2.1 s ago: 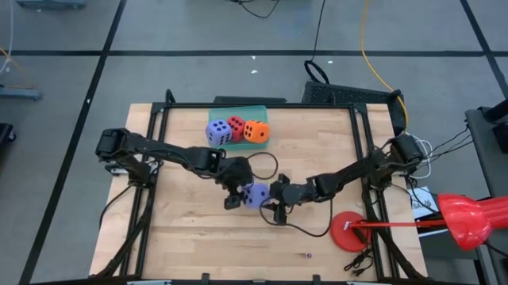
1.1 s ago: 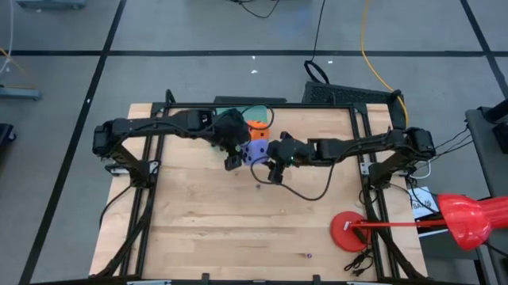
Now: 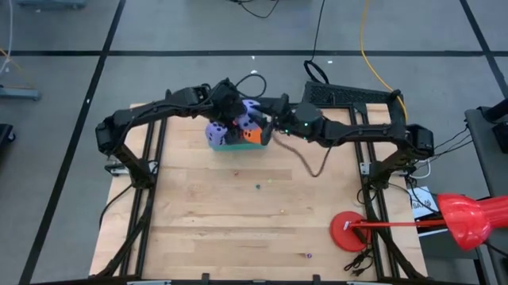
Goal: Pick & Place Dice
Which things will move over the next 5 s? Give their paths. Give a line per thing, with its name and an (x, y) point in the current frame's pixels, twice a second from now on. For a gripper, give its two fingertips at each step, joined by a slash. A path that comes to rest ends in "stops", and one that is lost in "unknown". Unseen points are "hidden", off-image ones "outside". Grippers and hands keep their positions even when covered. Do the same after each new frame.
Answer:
large purple die: (247, 115) (244, 115) (241, 115) (237, 118) (237, 120) (235, 124) (233, 127) (231, 131) (230, 137) (230, 144) (229, 146)
large lavender-blue die: (217, 132) (217, 132) (217, 132) (217, 132) (217, 132) (215, 135) (211, 137) (209, 139) stops
large orange die: (255, 132) (255, 132) (255, 132) (255, 132) (255, 132) (253, 134) (250, 136) (247, 138) stops
green tray: (238, 128) (238, 128) (238, 128) (238, 128) (238, 128) (236, 130) (233, 132) stops
robot's left gripper: (240, 118)/(244, 129) (235, 118)/(239, 129) (233, 114)/(237, 125) (229, 117)/(233, 128) (224, 117)/(228, 126) (222, 119)/(226, 129) (217, 124)/(221, 134) (212, 124)/(216, 134) (216, 130)/(219, 141) (218, 138)/(221, 148) (219, 140)/(222, 151)
robot's right gripper: (247, 118)/(251, 111) (245, 124)/(249, 117) (245, 123)/(249, 117) (242, 127)/(246, 121) (240, 131)/(244, 125) (240, 135)/(243, 129) (239, 139)/(242, 133) (240, 143)/(242, 137) (238, 150)/(240, 144) stops

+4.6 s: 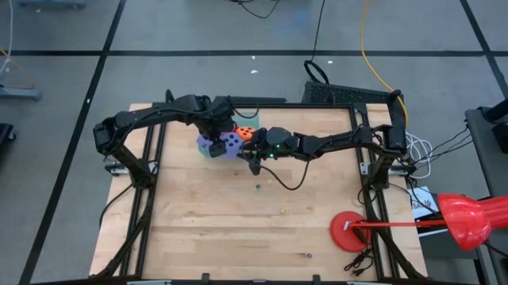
large purple die: (229, 145) (229, 146) (228, 163) (225, 173) stops
tiny pink die: (236, 173) (236, 173) (238, 178) (242, 187) stops
robot's left gripper: (218, 139)/(222, 149) (219, 140)/(223, 150) (227, 129)/(230, 140) (231, 146)/(234, 157) (239, 155)/(242, 166) (239, 159)/(241, 170) (217, 129)/(222, 140) (195, 125)/(200, 135) (197, 128)/(202, 138) (203, 129)/(209, 140) (203, 129)/(209, 139)
robot's right gripper: (237, 155)/(239, 149) (240, 150)/(242, 143) (243, 145)/(246, 138) (243, 159)/(244, 152) (242, 161)/(244, 156) (242, 161)/(244, 157) (246, 182)/(246, 176) (245, 182)/(247, 169) (239, 178)/(239, 164) (234, 179)/(236, 167) (229, 175)/(234, 165)

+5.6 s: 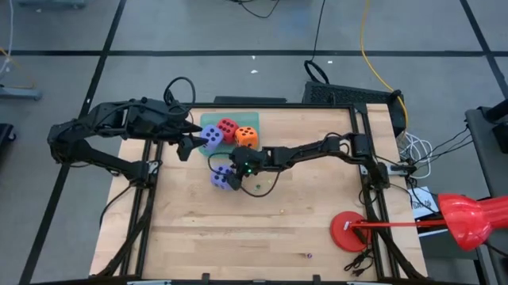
large purple die: (223, 177) (217, 191) (217, 190) (218, 171) (224, 149) (228, 140) (229, 141) (230, 142) (231, 139) stops
robot's left gripper: (203, 130)/(209, 140) (203, 131)/(208, 141) (203, 133)/(208, 143) (195, 131)/(199, 141) (190, 129)/(193, 139) stops
robot's right gripper: (226, 179)/(232, 170) (224, 194)/(227, 186) (222, 186)/(224, 181) (221, 168)/(224, 163) (230, 141)/(232, 138) (236, 139)/(238, 136) (237, 143)/(241, 138) (236, 143)/(241, 136) (237, 136)/(243, 129) (236, 133)/(243, 126) (237, 132)/(244, 124)

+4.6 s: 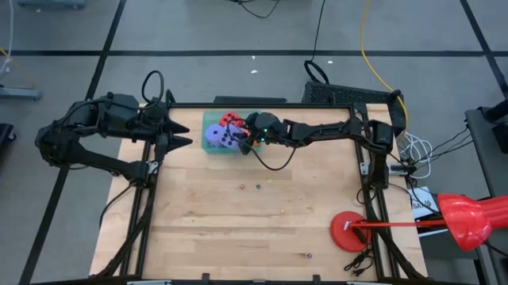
robot's left gripper: (190, 131)/(193, 140) (190, 132)/(193, 142) (190, 132)/(193, 142) (192, 139)/(193, 149) (203, 145)/(204, 158) (215, 152)/(217, 165) (219, 148)/(223, 160) stops
robot's right gripper: (236, 133)/(243, 126) (236, 131)/(243, 122) (233, 125)/(241, 117) (236, 138)/(238, 129) (251, 186)/(249, 177) (270, 193)/(267, 183) (276, 191)/(271, 181) (271, 187)/(268, 179) (268, 179)/(270, 172) (264, 180)/(267, 174) (269, 188)/(269, 180)

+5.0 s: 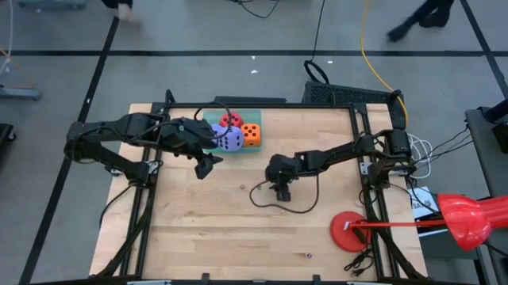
tiny green die: (258, 187) (245, 190) (237, 192) stops
tiny yellow die: hidden hidden (258, 203) (256, 205) (253, 210) (251, 214) stops
robot's right gripper: (269, 188)/(269, 180) (271, 183)/(271, 175) (266, 192)/(267, 184) (249, 184)/(249, 173) (241, 186)/(239, 175) (242, 188)/(240, 178) (241, 188)/(239, 177) (239, 189)/(237, 179) stops

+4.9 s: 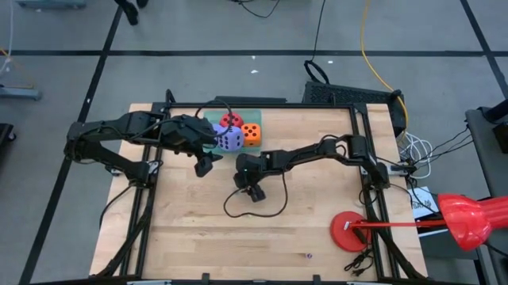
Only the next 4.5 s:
robot's right gripper: (241, 192)/(237, 182) (241, 192)/(237, 182) (242, 192)/(238, 182) (244, 193)/(239, 183) (242, 192)/(239, 185) (242, 189)/(241, 187) (242, 184)/(241, 181) (245, 165)/(244, 163) (247, 142)/(247, 139) (247, 143)/(247, 141)

